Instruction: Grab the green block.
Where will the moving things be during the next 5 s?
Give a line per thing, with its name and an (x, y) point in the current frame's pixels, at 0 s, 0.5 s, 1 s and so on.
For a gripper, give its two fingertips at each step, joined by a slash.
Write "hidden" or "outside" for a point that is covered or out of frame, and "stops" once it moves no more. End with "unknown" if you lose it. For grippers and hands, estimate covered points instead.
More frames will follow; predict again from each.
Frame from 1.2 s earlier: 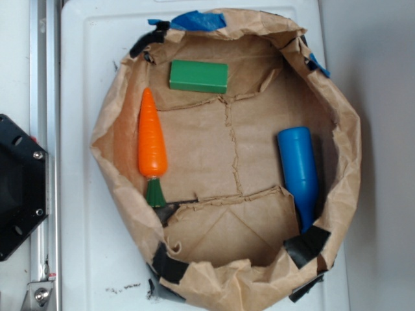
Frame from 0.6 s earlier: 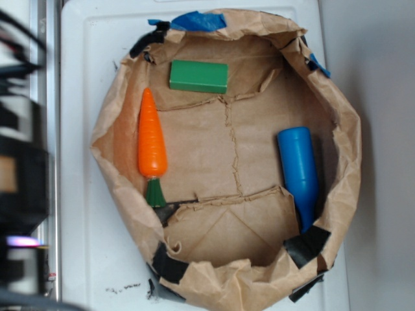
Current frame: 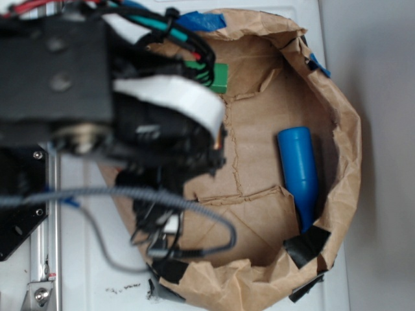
green block: (198, 76) hidden hidden hidden hidden hidden hidden (192, 70) (190, 70) (192, 70) (196, 67)
orange toy carrot: hidden (152, 148) (152, 148) (152, 148) (152, 148) (152, 148) (148, 147) (140, 145) (136, 144) (137, 144) (139, 144)
robot's right gripper: (178, 117)/(177, 194) (207, 94)/(210, 157) (206, 95)/(207, 156) (211, 80)/(217, 141) (215, 57)/(224, 115) (209, 50)/(216, 109) (184, 50)/(186, 104) (156, 41)/(157, 95) (147, 44)/(147, 88) (146, 49)/(146, 84) (148, 45)/(149, 71)

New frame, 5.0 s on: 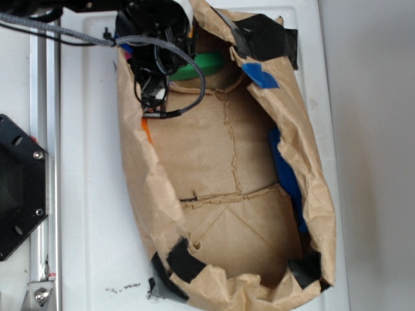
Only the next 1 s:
robot's right gripper: (148, 45)/(149, 71) (161, 49)/(164, 75) (234, 74)/(238, 102)

